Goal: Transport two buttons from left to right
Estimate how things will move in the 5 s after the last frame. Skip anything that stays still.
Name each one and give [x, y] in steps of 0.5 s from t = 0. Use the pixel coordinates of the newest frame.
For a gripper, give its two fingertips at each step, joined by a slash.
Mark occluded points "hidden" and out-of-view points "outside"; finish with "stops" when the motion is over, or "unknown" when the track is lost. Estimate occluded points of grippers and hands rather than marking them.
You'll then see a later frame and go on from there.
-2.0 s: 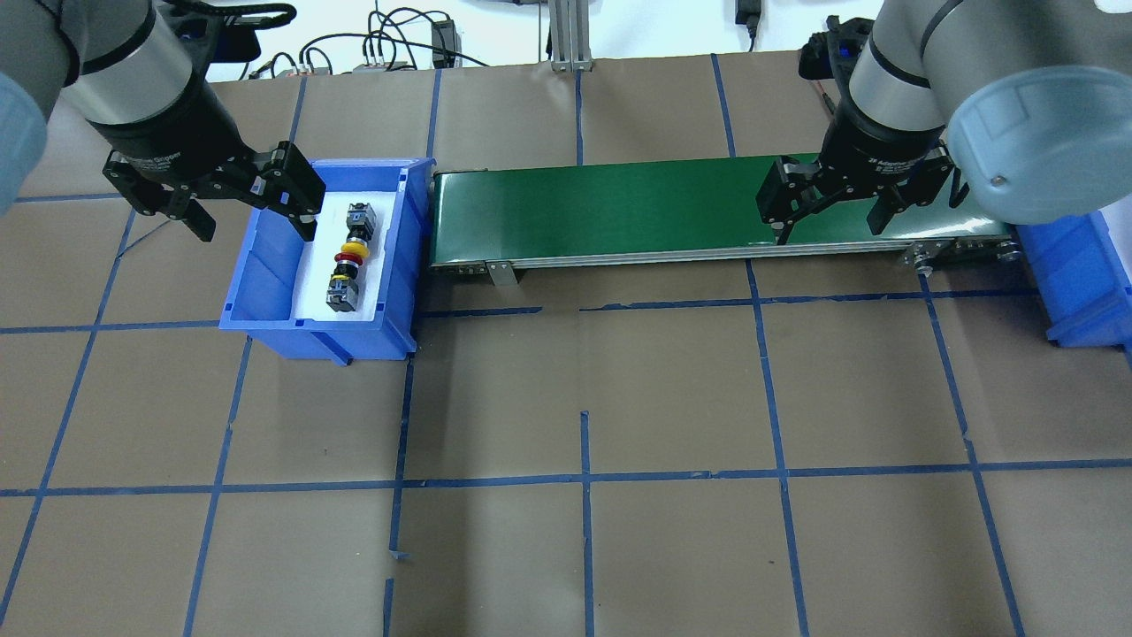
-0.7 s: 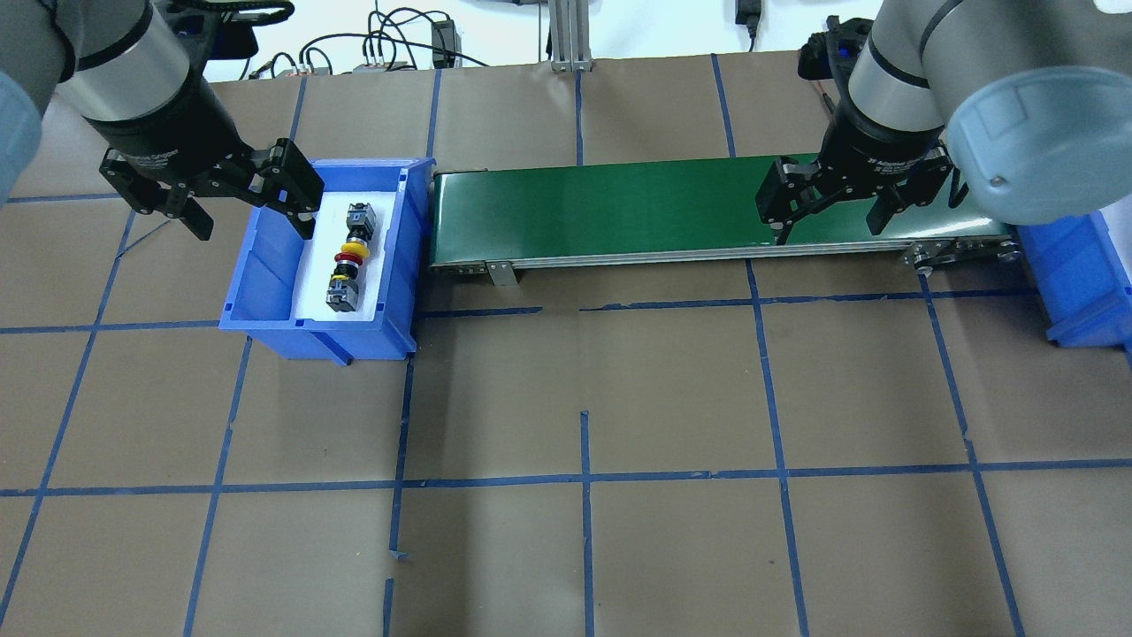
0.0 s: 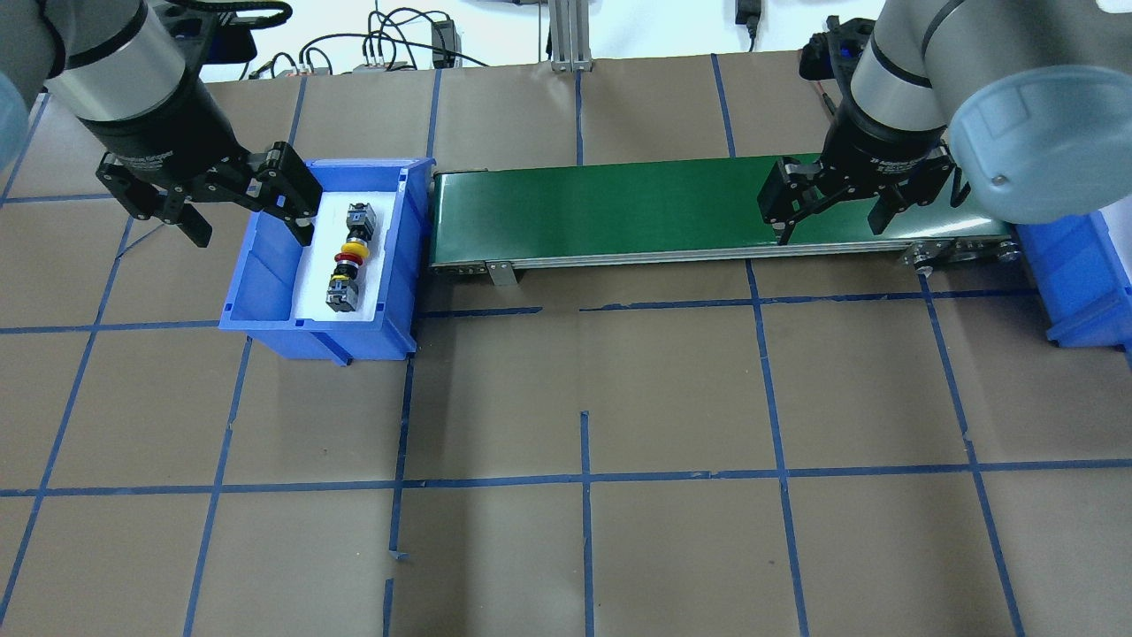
red push button: [345, 283] [345, 283] [345, 283] [345, 283] [344, 282] [336, 273] [328, 264] [308, 231] [385, 201] [432, 192] [455, 201]
robot's left gripper: [212, 239]/[305, 237] [232, 214]/[310, 209] [254, 235]/[321, 230] [290, 271]/[351, 265] [306, 281]/[363, 274] [327, 286]/[365, 281] [326, 272]/[346, 270] [298, 237]/[320, 234] [362, 195]/[386, 191] [443, 204]/[466, 201] [469, 216]/[490, 214]

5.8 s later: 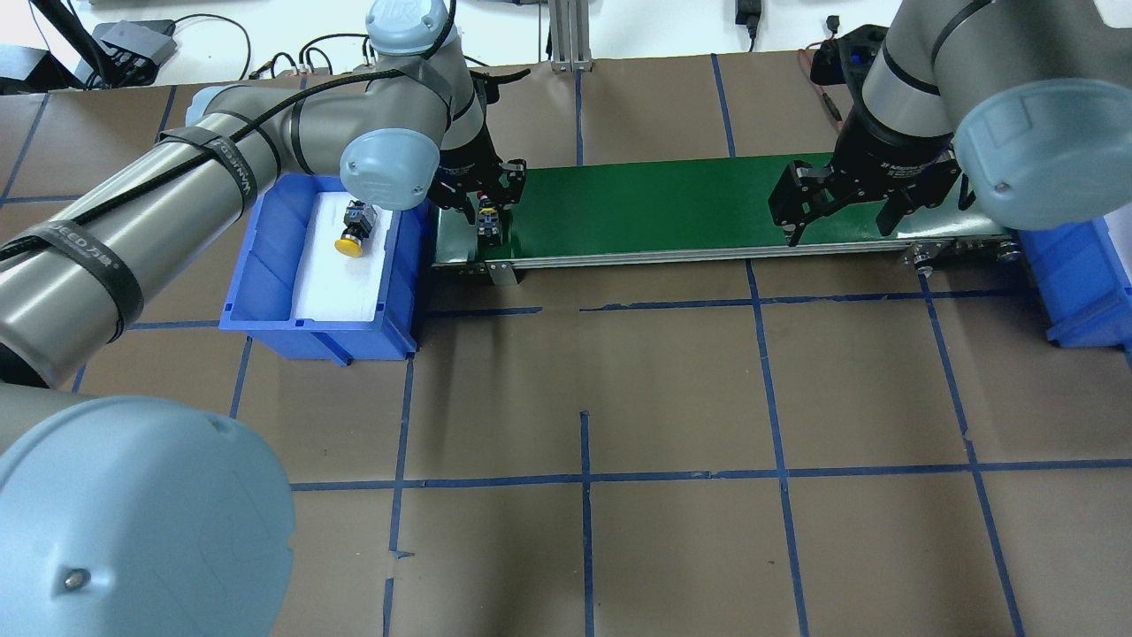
red push button: [490, 214] [500, 215] [512, 216] [522, 215] [530, 214] [539, 214] [550, 213] [559, 212] [571, 212] [580, 212] [588, 211]
yellow push button: [356, 228] [356, 228] [356, 228] [356, 228] [356, 228] [356, 228] [356, 228] [355, 227] [347, 222] [324, 212] [352, 193]
robot's left gripper: [472, 215]/[499, 213] [447, 192]/[512, 185] [366, 158]/[432, 152] [311, 169]/[373, 167] [308, 201]/[366, 198] [322, 228]/[378, 220] [329, 222]/[382, 215] [337, 223]/[379, 218] [341, 218]/[361, 216] [320, 208]/[342, 205] [360, 178]/[385, 175]

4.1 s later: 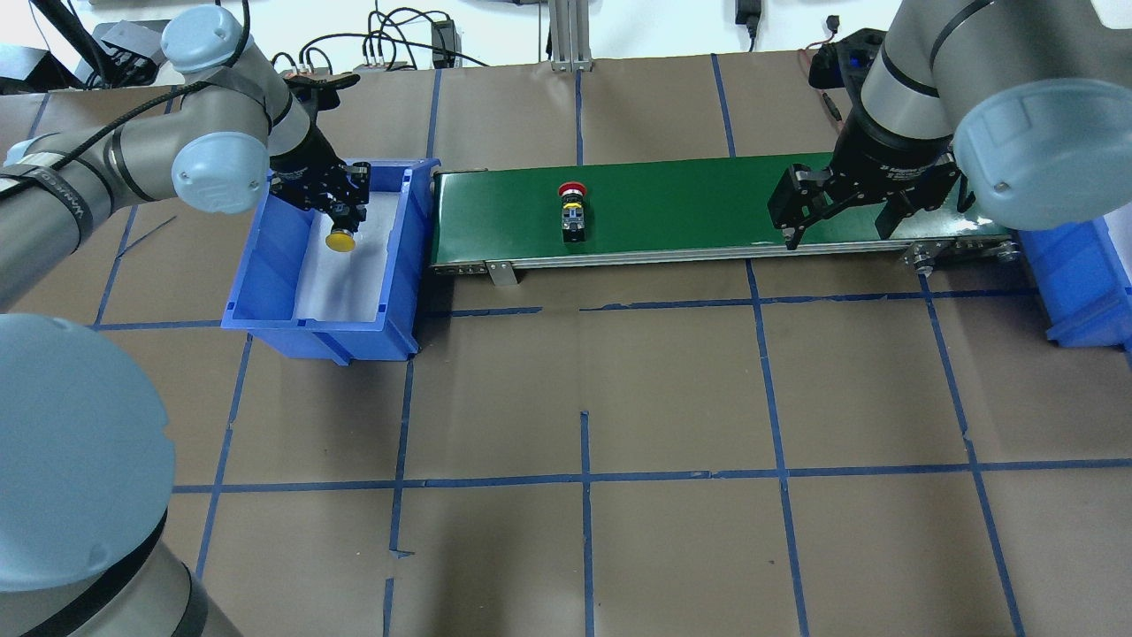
red push button: [573, 212] [581, 212] [589, 211] [601, 211] [613, 211] [623, 209] [632, 209] [642, 209] [652, 208] [662, 207] [674, 207]
yellow push button: [345, 221] [328, 209] [358, 191] [416, 194] [470, 197] [470, 206] [470, 213] [473, 215] [482, 215] [494, 214] [506, 214]
robot's left gripper: [339, 217]/[360, 214] [317, 205]/[340, 203] [373, 174]/[398, 171] [442, 177]/[465, 174] [460, 188]/[482, 184] [461, 195]/[483, 191] [461, 205]/[482, 202] [461, 206]/[483, 203] [447, 203]/[494, 196] [421, 183]/[487, 174] [301, 199]/[382, 186]

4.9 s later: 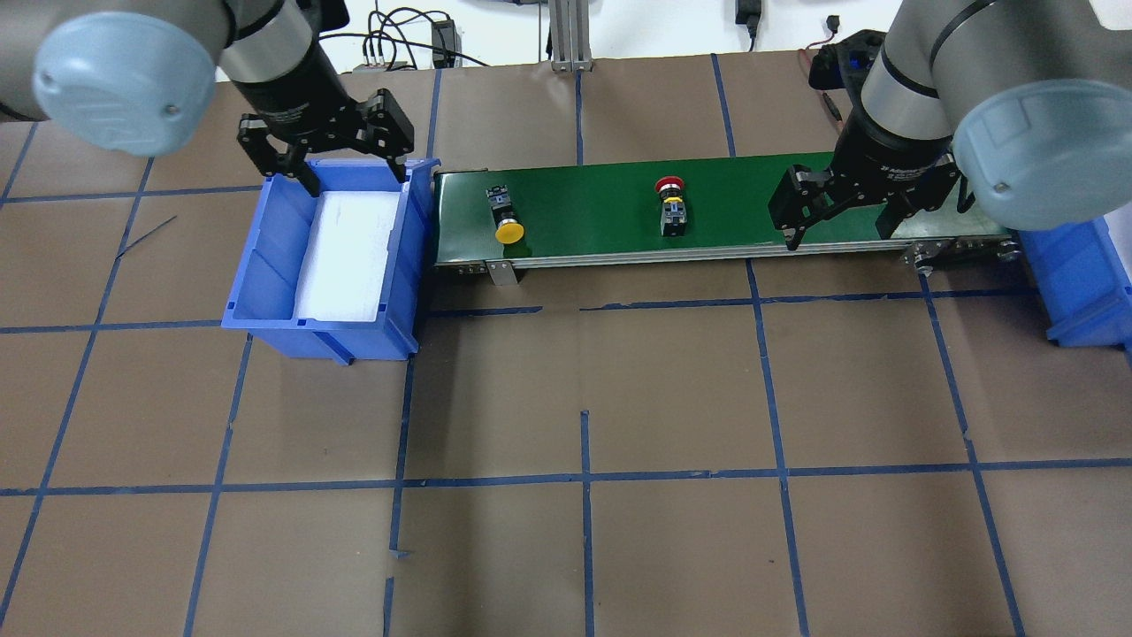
red push button: [672, 207] [681, 206] [690, 205] [701, 205] [711, 205] [721, 204] [730, 203] [740, 203] [759, 193] [789, 172] [893, 158]
yellow push button: [504, 214] [514, 214] [524, 214] [535, 214] [544, 213] [553, 213] [562, 212] [573, 212] [584, 212] [592, 211] [601, 210]
robot's left gripper: [324, 190]/[402, 177] [220, 237]/[316, 230] [214, 244]/[310, 238] stops
robot's right gripper: [793, 243]/[878, 233] [791, 241]/[876, 231] [781, 224]/[863, 214] [757, 202]/[829, 195] [743, 195]/[811, 192] [730, 190]/[796, 191] [719, 195]/[783, 199] [719, 201]/[779, 205] [741, 211]/[766, 212] [776, 183]/[801, 184] [964, 133]/[992, 130]

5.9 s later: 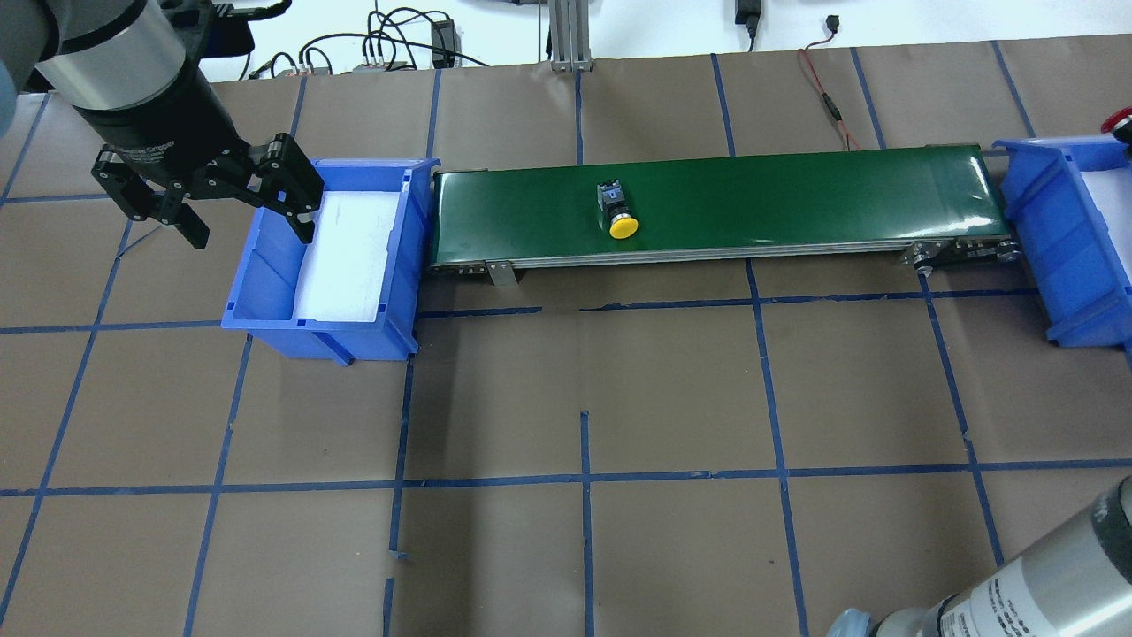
red push button: [1128, 136] hidden hidden [1126, 232] stops
yellow push button: [617, 209] [629, 209] [639, 208] [647, 207] [655, 207] [668, 207] [677, 206] [688, 205] [698, 205] [706, 205] [716, 203]
robot's right gripper: outside outside outside [1130, 245]/outside [1125, 248]/outside [1117, 239]/outside outside [1066, 121]/outside [887, 118]/[970, 112] [780, 141]/[856, 140] [742, 164]/[809, 166]

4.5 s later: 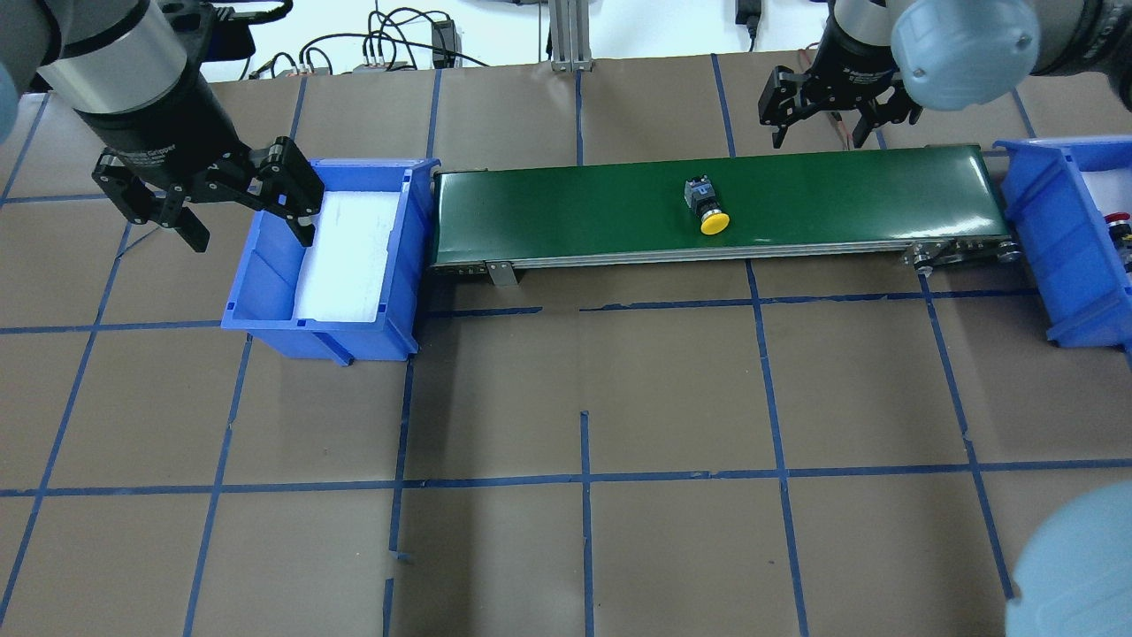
yellow push button: [706, 205] [716, 203] [722, 203] [731, 202] [744, 195] [781, 182] [925, 159] [1059, 156] hidden [1125, 185] [1116, 195]
robot's right gripper: [780, 141]/[856, 140] [743, 164]/[810, 165] [718, 185]/[780, 191] [711, 198]/[770, 203] [717, 210]/[754, 213] [762, 182]/[785, 182] [935, 155]/[961, 152] outside outside [1127, 186]/outside [1113, 192]/outside

